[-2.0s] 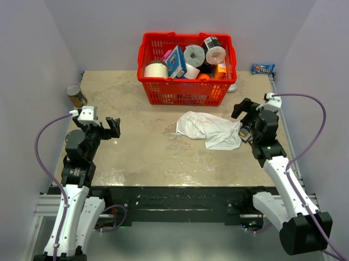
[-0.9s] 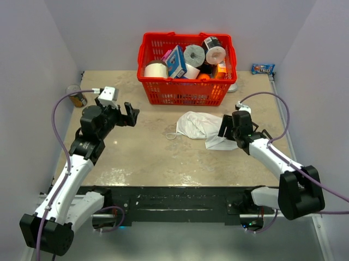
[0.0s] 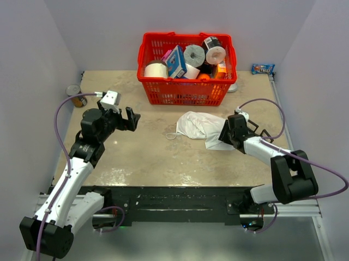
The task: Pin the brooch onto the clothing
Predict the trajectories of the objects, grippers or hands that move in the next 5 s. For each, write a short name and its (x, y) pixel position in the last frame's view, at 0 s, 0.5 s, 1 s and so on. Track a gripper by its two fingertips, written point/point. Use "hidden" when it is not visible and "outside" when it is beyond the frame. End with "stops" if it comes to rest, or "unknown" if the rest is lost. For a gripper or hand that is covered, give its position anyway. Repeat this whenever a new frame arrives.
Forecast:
white camisole top: (209, 129) (209, 129) (208, 129) (206, 129) (206, 129) (206, 129) (206, 129) (203, 135) (185, 148) (183, 150) (183, 149)
robot's left gripper: (121, 110)/(139, 115) (122, 110)/(140, 115) (122, 110)/(140, 115) (122, 110)/(140, 115) (122, 111)/(140, 116) (122, 111)/(140, 116) (122, 111)/(140, 116) (123, 114)/(141, 118) (127, 139)/(143, 138) (142, 153)/(152, 153) (156, 158)/(157, 158)
robot's right gripper: (221, 136)/(228, 138) (221, 135)/(227, 137) (223, 135)/(224, 136) (221, 136)/(221, 136) (219, 137)/(222, 138) (220, 137)/(224, 138) (221, 136)/(221, 136) (184, 144)/(184, 144) (157, 150)/(171, 146) (194, 139)/(209, 140) (200, 146)/(213, 146)

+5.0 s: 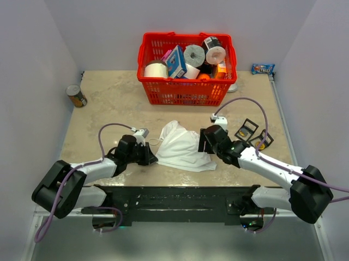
white camisole top: (183, 150) (184, 149) (184, 149) (183, 144) (180, 118) (180, 112) (177, 103) (179, 105) (182, 107) (183, 128) (183, 140)
robot's left gripper: (156, 159)/(157, 159) (156, 152)/(156, 152) (156, 152)/(156, 152) (156, 150)/(156, 150) (139, 97)/(139, 97) (138, 89)/(138, 89) (124, 77)/(124, 77) (140, 75)/(140, 75) (147, 67)/(148, 67) (149, 151)/(149, 151) (146, 157)/(147, 157)
robot's right gripper: (200, 145)/(213, 145) (205, 156)/(216, 156) (206, 163)/(214, 164) (210, 162)/(210, 162) (223, 111)/(223, 111) (229, 99)/(229, 99) (237, 77)/(237, 77) (226, 78)/(226, 78) (221, 73)/(221, 73) (213, 153)/(213, 153) (213, 162)/(213, 162)

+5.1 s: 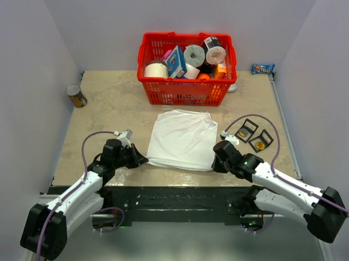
robot's left gripper: (147, 160)/(147, 160) (140, 160)/(152, 158) (165, 159)/(174, 161) (179, 172)/(184, 175) (183, 179)/(188, 182) (185, 153)/(199, 163) (152, 104)/(169, 112) (145, 111)/(160, 118) stops
robot's right gripper: (213, 166)/(213, 166) (207, 170)/(220, 172) (185, 146)/(198, 146) (180, 138)/(194, 136) (180, 136)/(195, 135) (189, 121)/(206, 120) (229, 126)/(245, 130) (235, 127)/(248, 130) (237, 127)/(250, 131) (237, 129)/(249, 132) (238, 130)/(246, 133)

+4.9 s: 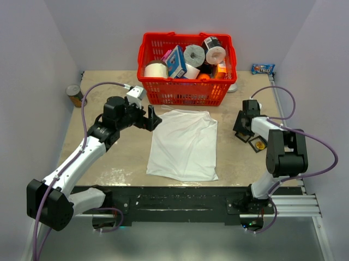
round brooch: (243, 133) (243, 133) hidden hidden hidden (189, 122) (189, 122) (190, 122) (190, 123) (181, 117) hidden
robot's left gripper: (146, 112)/(161, 120) (146, 113)/(161, 120) (146, 114)/(160, 120) (166, 126)/(180, 133) (178, 124)/(190, 130) (186, 120)/(196, 124) (191, 120)/(196, 122) (194, 122)/(196, 122) (190, 125)/(191, 126) (179, 116)/(180, 117) (167, 124)/(168, 124)
robot's right gripper: (238, 130)/(247, 133) (238, 130)/(246, 132) (228, 120)/(235, 123) (195, 121)/(202, 124) (190, 118)/(197, 121) (189, 118)/(196, 121) (189, 118)/(195, 121) (190, 120)/(196, 122) (190, 116)/(203, 122) (192, 115)/(203, 120) (185, 115)/(193, 120)

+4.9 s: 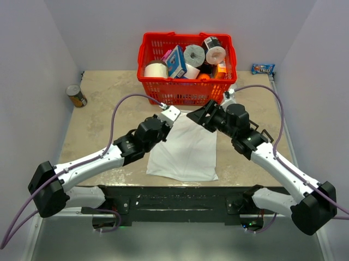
round brooch: hidden hidden hidden hidden hidden (192, 126) (188, 133) (180, 141) (181, 143) (182, 140) (181, 136)
robot's left gripper: (167, 122)/(169, 123) (169, 126)/(170, 127) (171, 129)/(172, 130) (173, 133)/(174, 133) (172, 130)/(184, 144) (163, 110)/(174, 121) (176, 121)/(179, 130) (179, 129)/(181, 135) (180, 132)/(182, 138) (182, 136)/(182, 139) (183, 137)/(183, 137)
robot's right gripper: (187, 115)/(196, 120) (171, 120)/(177, 125) (170, 123)/(175, 128) (171, 129)/(175, 132) (178, 132)/(178, 132) (193, 124)/(194, 124) (188, 132)/(188, 132) (179, 139)/(179, 139) (181, 141)/(181, 141) (182, 140)/(182, 140) (181, 140)/(187, 134)

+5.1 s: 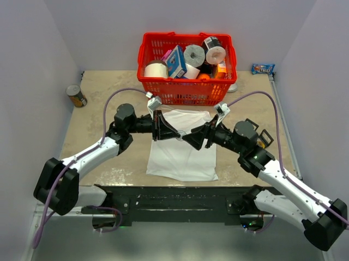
round brooch: (181, 135) (179, 132) (179, 131) (180, 133) (182, 140) (183, 147) (185, 149) (185, 143) (185, 137) stops
robot's left gripper: (180, 134)/(180, 135) (178, 130)/(178, 130) (178, 129)/(178, 129) (176, 125)/(178, 132) (179, 135)/(177, 143) (182, 146)/(180, 151) (184, 151)/(184, 151) (184, 145)/(184, 145) (184, 139)/(184, 140) stops
robot's right gripper: (183, 137)/(191, 130) (185, 133)/(189, 130) (182, 131)/(184, 129) (182, 131)/(182, 131) (184, 142)/(184, 142) (185, 145)/(185, 145) (186, 147)/(186, 147) (183, 149)/(191, 141) (184, 140)/(189, 135) (184, 137)/(186, 135) (185, 136)/(185, 135)

